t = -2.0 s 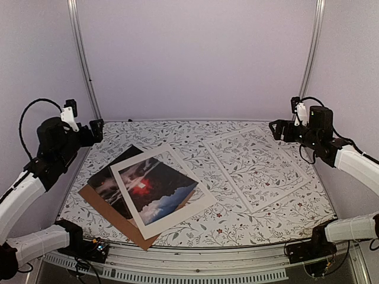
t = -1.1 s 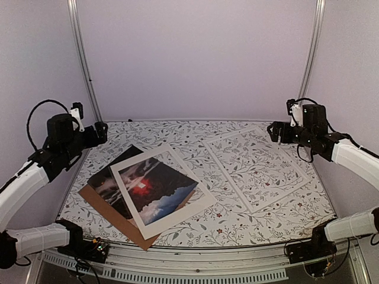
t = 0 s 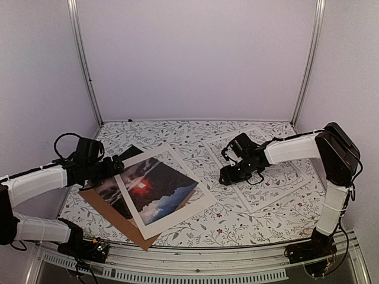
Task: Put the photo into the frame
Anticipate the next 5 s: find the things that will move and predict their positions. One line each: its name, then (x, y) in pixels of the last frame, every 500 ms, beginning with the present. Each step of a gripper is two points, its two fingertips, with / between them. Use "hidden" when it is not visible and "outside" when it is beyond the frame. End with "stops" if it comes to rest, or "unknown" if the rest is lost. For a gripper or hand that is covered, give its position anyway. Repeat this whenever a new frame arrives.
white mat border: (158, 182) (158, 182) (158, 182) (159, 182) (160, 183) (160, 184) (162, 184) (164, 183) (165, 182) stops
clear plastic sheet: (158, 182) (158, 182) (158, 182) (159, 182) (160, 183) (160, 184) (162, 184) (164, 183) (165, 182) stops
robot's left gripper: (106, 175)/(124, 165) (111, 189)/(129, 180) (114, 194)/(131, 184) (118, 194)/(133, 182) (124, 192)/(137, 179) (125, 188)/(138, 175) (120, 197)/(136, 184) (129, 197)/(143, 181) (131, 187)/(143, 172) (128, 195)/(142, 180) (132, 201)/(145, 187)
robot's right gripper: (220, 182)/(232, 179) (209, 174)/(226, 170) (186, 175)/(201, 172) (183, 179)/(196, 177) (186, 181)/(199, 180) (190, 180)/(201, 182) (191, 178)/(204, 180) (190, 178)/(204, 179) (191, 178)/(203, 179) (196, 175)/(210, 175) (201, 181)/(213, 181)

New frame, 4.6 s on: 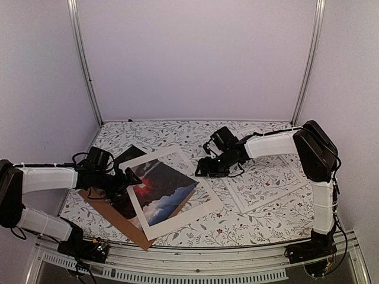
robot's left gripper: (128, 197)/(142, 182) (134, 202)/(147, 188) (136, 205)/(148, 190) (133, 202)/(145, 187) (115, 188)/(131, 176) (114, 185)/(129, 173) (121, 178)/(132, 166) (125, 178)/(134, 166) (125, 177)/(133, 165) (115, 173)/(127, 162) (114, 160)/(129, 150)
robot's right gripper: (196, 175)/(211, 175) (201, 183)/(213, 183) (199, 188)/(210, 189) (195, 190)/(206, 193) (191, 178)/(205, 180) (189, 173)/(203, 175) (186, 172)/(199, 175) (186, 172)/(198, 176) (186, 171)/(197, 176) (189, 173)/(200, 177) (198, 183)/(212, 184)

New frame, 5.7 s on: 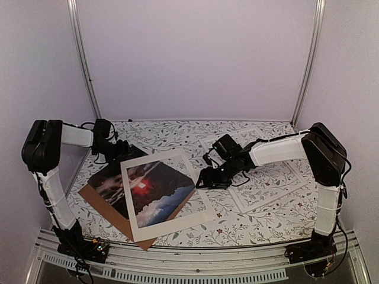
white mat border: (162, 186) (168, 190) (171, 193) (171, 193) (171, 193) (170, 193) (168, 192) (161, 193) (155, 193) (151, 193) (151, 193)
clear plastic sheet: (162, 186) (168, 190) (171, 193) (171, 193) (171, 193) (170, 192) (169, 191) (166, 190) (163, 190) stops
robot's left gripper: (122, 161)/(134, 153) (128, 165)/(136, 158) (125, 171)/(133, 164) (123, 199)/(136, 189) (128, 208)/(141, 197) (134, 209)/(144, 195) (137, 205)/(145, 193) (139, 203)/(147, 191) (143, 196)/(151, 184) (135, 191)/(146, 180) (122, 201)/(136, 191)
robot's right gripper: (197, 188)/(210, 188) (196, 187)/(210, 188) (201, 190)/(217, 189) (202, 192)/(216, 191) (201, 192)/(214, 194) (201, 191)/(213, 195) (198, 191)/(209, 196) (194, 191)/(205, 197) stops

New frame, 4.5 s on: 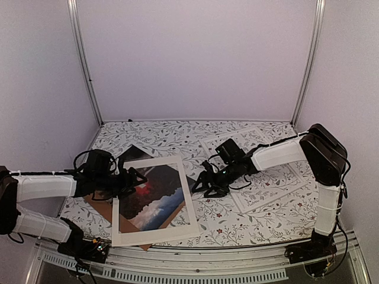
clear plastic sheet: (161, 191) (161, 191) (161, 191) (162, 191) (163, 190) (163, 190) (164, 190) (165, 189) (165, 189) (165, 188) (173, 174)
robot's left gripper: (137, 191)/(147, 180) (122, 200)/(136, 191) (120, 206)/(135, 197) (122, 205)/(137, 197) (127, 204)/(141, 196) (132, 202)/(145, 195) (137, 201)/(150, 195) (140, 202)/(153, 195) (143, 202)/(155, 196) (144, 202)/(156, 196) (140, 201)/(155, 195)
robot's right gripper: (193, 191)/(205, 196) (193, 192)/(205, 196) (193, 192)/(205, 196) (193, 192)/(205, 196) (193, 190)/(206, 194) (193, 188)/(205, 194) (194, 188)/(204, 194) (196, 188)/(204, 196) (193, 186)/(198, 194) (192, 187)/(196, 192) (197, 181)/(197, 181)

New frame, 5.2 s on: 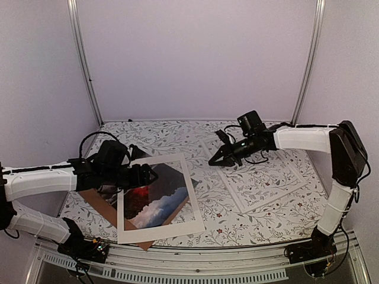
white mat border: (158, 191) (158, 191) (158, 191) (158, 191) (158, 191) (153, 192) (150, 192) stops
clear plastic sheet: (179, 165) (237, 148) (259, 138) (261, 136) (261, 135) (256, 137) (247, 131) (228, 128) (227, 151) (233, 175) (235, 176)
white picture frame: (251, 161) (251, 161) (251, 161) (251, 161) (250, 161) (238, 171) (235, 176) stops
robot's left gripper: (143, 183)/(158, 177) (157, 166)/(177, 162) (204, 182)/(228, 184) (217, 191)/(241, 194) (214, 191)/(234, 194) (190, 196)/(206, 200) (181, 196)/(204, 203) (149, 175)/(175, 177) (123, 168)/(149, 167) (132, 169)/(158, 170) (138, 167)/(164, 169)
robot's right gripper: (210, 164)/(210, 164) (267, 129)/(268, 129) (289, 118)/(289, 118) (289, 116)/(289, 116) (289, 115)/(290, 115) (285, 117)/(285, 117) (276, 112)/(276, 113) (250, 104)/(250, 104) (255, 176)/(256, 176) (262, 180)/(263, 180) (264, 181)/(265, 181)

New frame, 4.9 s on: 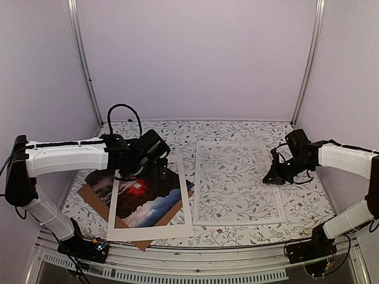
robot's left gripper: (137, 167)/(162, 169) (139, 167)/(165, 170) (140, 168)/(166, 171) (141, 169)/(166, 172) (141, 170)/(167, 173) (142, 170)/(167, 173) (142, 171)/(168, 174) (142, 171)/(168, 174) (143, 171)/(168, 175) (152, 177)/(178, 182) (161, 179)/(186, 185)

